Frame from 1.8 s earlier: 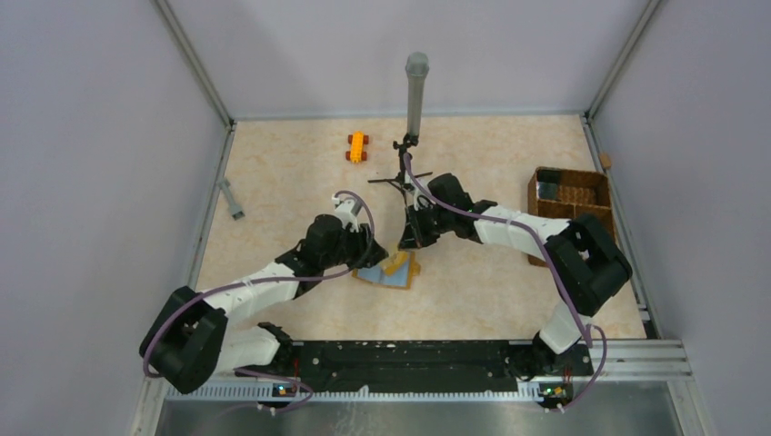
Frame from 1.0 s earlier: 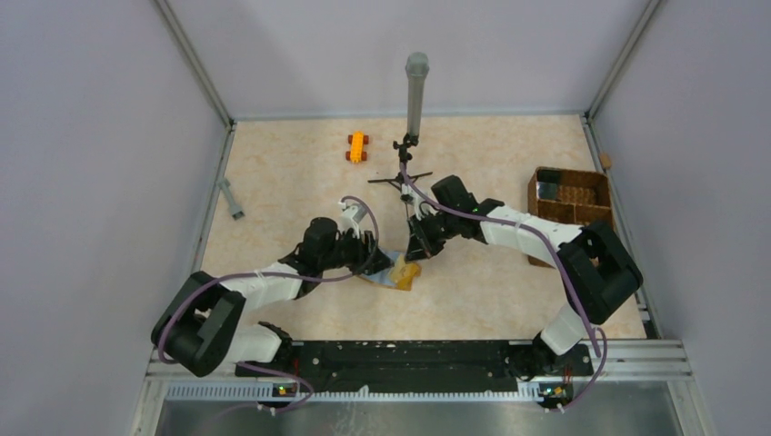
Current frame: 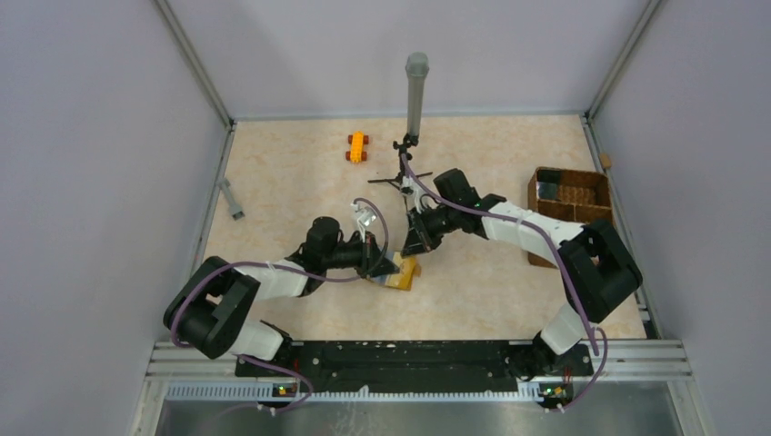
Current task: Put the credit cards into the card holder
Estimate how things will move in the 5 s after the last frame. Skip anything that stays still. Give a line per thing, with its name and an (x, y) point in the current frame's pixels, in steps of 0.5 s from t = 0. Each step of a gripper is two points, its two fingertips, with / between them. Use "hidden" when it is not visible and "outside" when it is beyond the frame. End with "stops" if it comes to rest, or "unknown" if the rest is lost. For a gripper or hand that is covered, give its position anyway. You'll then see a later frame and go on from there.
robot's left gripper: (398, 268)/(398, 268) (394, 269)/(394, 269) (394, 262)/(394, 262) (396, 261)/(396, 261) (392, 260)/(394, 260) (361, 234)/(380, 237) (355, 256)/(371, 253) (366, 257)/(370, 256) (364, 256)/(364, 256) stops
robot's right gripper: (402, 254)/(403, 254) (409, 245)/(419, 241) (407, 258)/(415, 256) (401, 260)/(407, 259) (401, 256)/(401, 256) (410, 253)/(410, 253) (409, 258)/(409, 258) (407, 258)/(407, 258) (402, 253)/(402, 253) stops

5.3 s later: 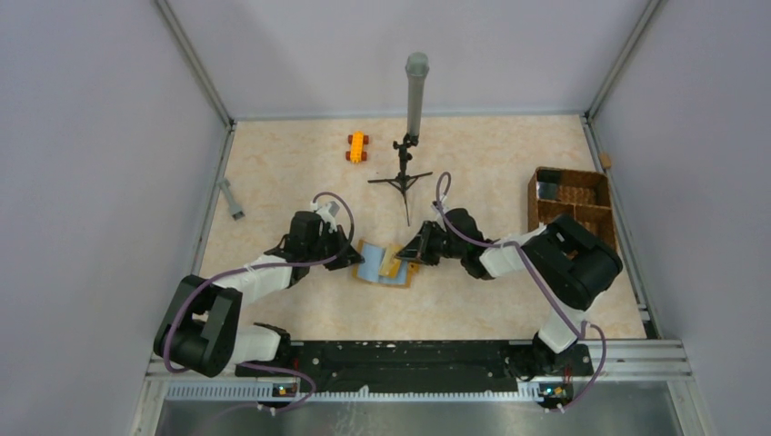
gold credit card: (390, 261) (387, 265) (383, 267) (381, 267) (380, 267) (378, 267) (377, 267) (376, 267) (380, 266) (392, 264) (392, 268)
robot's right gripper: (397, 255)/(397, 255) (392, 261)/(392, 261) (389, 261)/(389, 261) (386, 261)/(386, 261) (387, 263)/(387, 263) (385, 262)/(385, 262) (382, 262)/(382, 262) (380, 261)/(380, 261) (380, 255)/(384, 256) (391, 251)/(395, 251) (392, 256)/(392, 256)

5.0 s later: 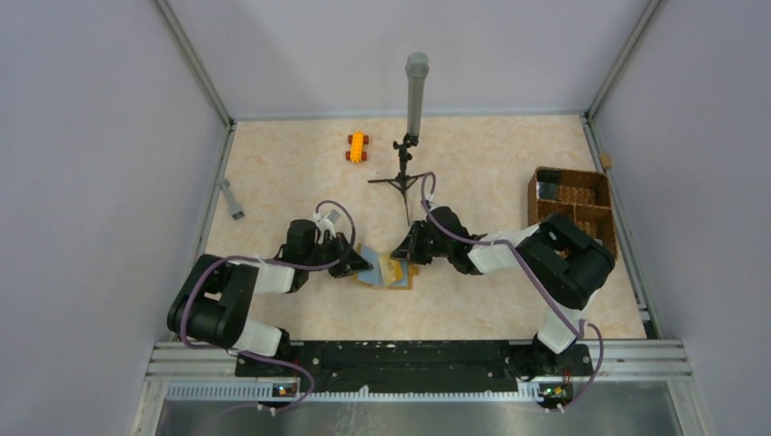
gold credit card: (392, 269) (391, 269) (390, 269) (387, 268) (384, 266) (380, 266) (375, 266) (373, 266) stops
robot's right gripper: (392, 256)/(392, 256) (392, 256)/(392, 256) (390, 256)/(390, 256) (388, 255)/(388, 255) (386, 255)/(386, 255) (383, 254)/(383, 254) (377, 255)/(377, 255) (374, 255)/(374, 255) (372, 256)/(379, 257) (375, 258)/(387, 257) (378, 267)/(383, 267)

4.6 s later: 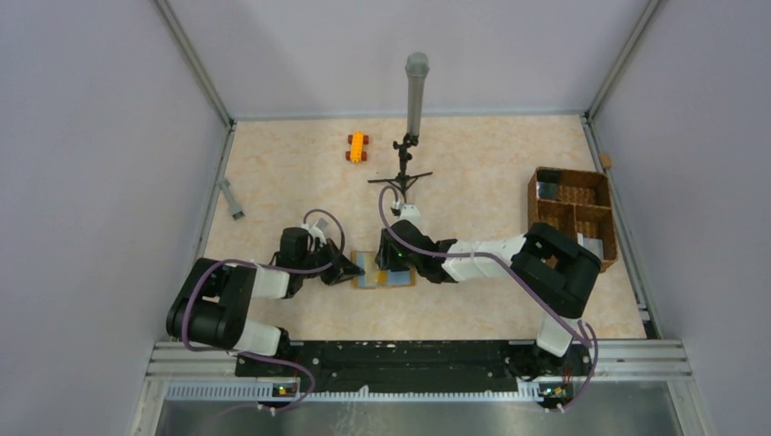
tan card holder with blue sleeves: (383, 270) (381, 274) (379, 275) (372, 271) (364, 265) (359, 261) stops
gold credit card: (375, 270) (370, 273) (361, 272) (355, 268) (348, 263) (343, 260) stops
robot's left gripper: (363, 270)/(363, 270) (361, 272)/(363, 271) (362, 273)/(364, 272) (360, 270)/(360, 270) (345, 260)/(345, 260) (343, 259)/(344, 259) (335, 260)/(346, 255) (324, 263)/(340, 255) stops
robot's right gripper: (378, 259)/(388, 259) (377, 269)/(381, 269) (371, 272)/(373, 273) (374, 258)/(385, 258) (476, 207)/(495, 212) (532, 217)/(551, 226) (526, 226)/(544, 235) (527, 227)/(542, 233) (530, 226)/(542, 231) (536, 228)/(541, 230) (541, 228)/(542, 229)

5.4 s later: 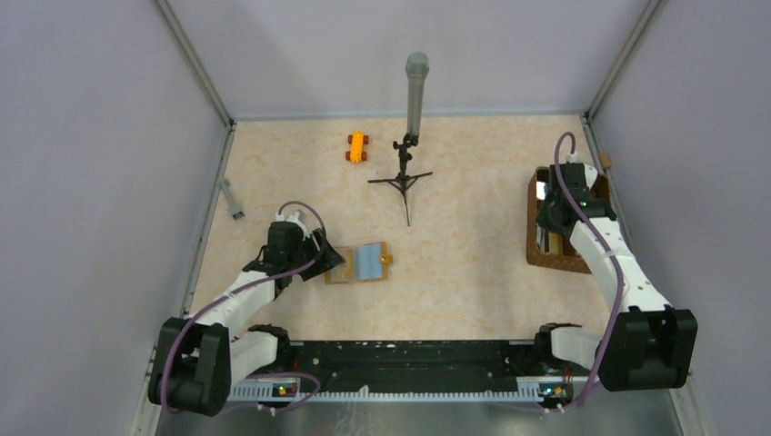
gold credit card with black stripe: (555, 242) (560, 219) (505, 193) (419, 239) (387, 251) (365, 255) (347, 258) (344, 262) stops
robot's left gripper: (327, 266)/(343, 259) (325, 264)/(342, 256) (327, 240)/(345, 234) (364, 237)/(377, 245) (384, 248)/(389, 254) (376, 247)/(376, 247) (346, 258)/(346, 258) stops
robot's right gripper: (547, 222)/(547, 222) (569, 200)/(569, 200) (523, 177)/(523, 177) (419, 232)/(419, 232) (401, 239)/(401, 239) (397, 235)/(407, 229) (390, 265)/(406, 263) (383, 266)/(394, 267) (380, 267)/(386, 268) (386, 266)/(386, 266) (387, 264)/(387, 264)

